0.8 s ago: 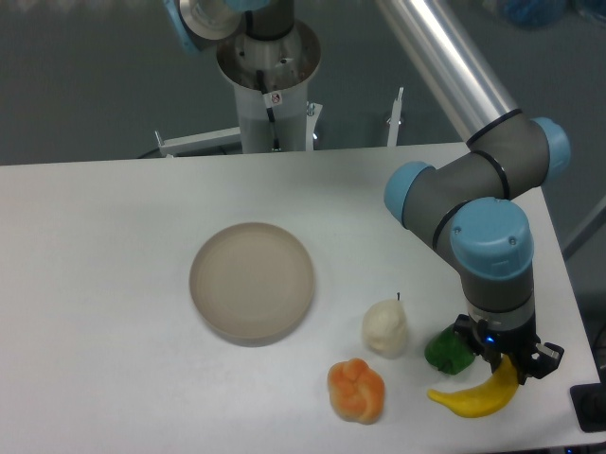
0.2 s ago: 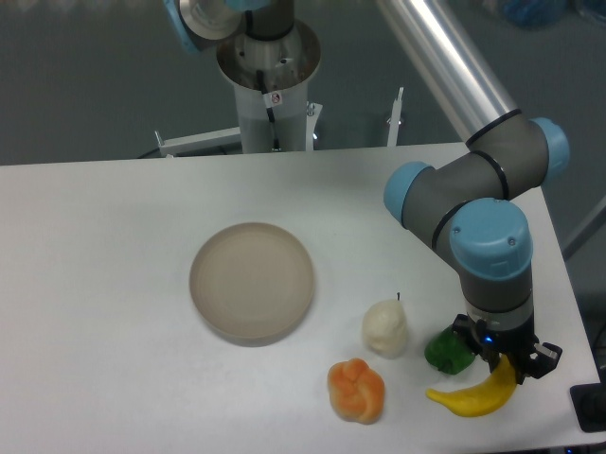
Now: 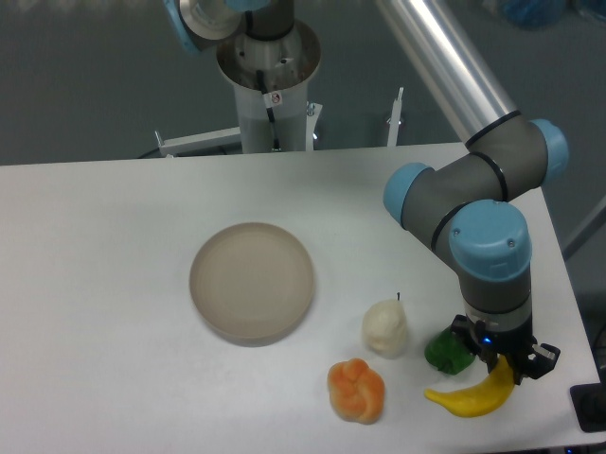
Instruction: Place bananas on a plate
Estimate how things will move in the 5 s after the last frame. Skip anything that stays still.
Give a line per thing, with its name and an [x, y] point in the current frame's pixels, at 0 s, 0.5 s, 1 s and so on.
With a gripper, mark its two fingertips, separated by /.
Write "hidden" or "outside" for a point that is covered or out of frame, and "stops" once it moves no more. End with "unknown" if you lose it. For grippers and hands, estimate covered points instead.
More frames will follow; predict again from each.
yellow banana: [490, 378] [472, 369] [404, 330] [336, 302] [279, 282] [265, 286] [262, 288] stops
gripper: [520, 380]/[495, 370] [505, 373]/[480, 363] [433, 333]/[411, 324] [346, 299]/[326, 290] [299, 274]/[280, 268] [282, 284]/[265, 277] [280, 282]/[263, 277] [280, 284]/[262, 279] [279, 286]/[259, 280] [296, 290]/[251, 276] [372, 296]/[321, 283]

